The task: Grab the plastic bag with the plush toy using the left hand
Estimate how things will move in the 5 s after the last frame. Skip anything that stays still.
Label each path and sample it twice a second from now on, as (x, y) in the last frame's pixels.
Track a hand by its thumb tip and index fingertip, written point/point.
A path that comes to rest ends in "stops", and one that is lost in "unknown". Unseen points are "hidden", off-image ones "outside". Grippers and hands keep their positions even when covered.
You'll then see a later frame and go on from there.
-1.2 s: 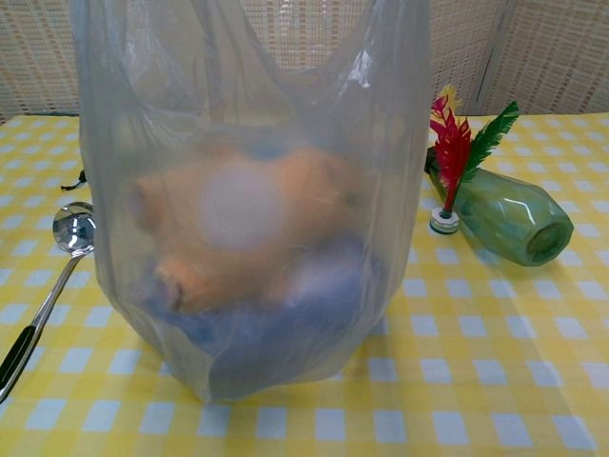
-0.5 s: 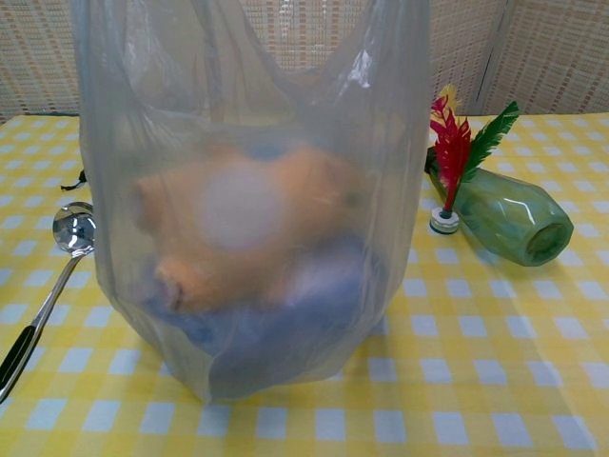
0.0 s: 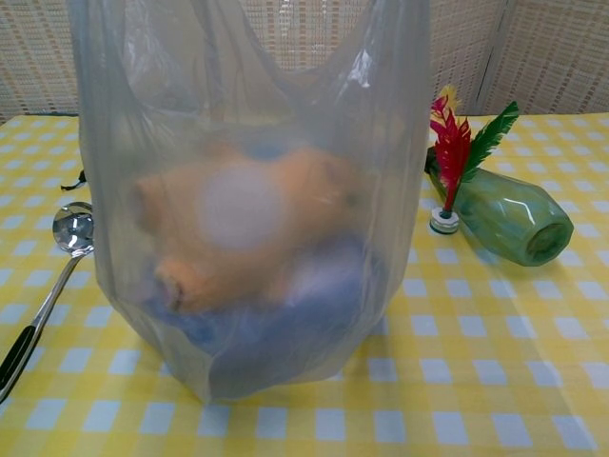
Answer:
translucent plastic bag with plush toy: (250, 204) (250, 204) (250, 203) (251, 204) (254, 206) (253, 207) (253, 208) (256, 209) (262, 209) (269, 197) (254, 182)
black five-fingered robot hand: outside (0, 0)/(109, 0) (0, 0)/(133, 0) (0, 24)/(219, 0) (82, 76)/(301, 0) (159, 92)/(339, 0) (186, 105)/(353, 0) (236, 97)/(403, 0) (299, 76)/(491, 0) (381, 6)/(501, 0) (360, 0)/(379, 0)

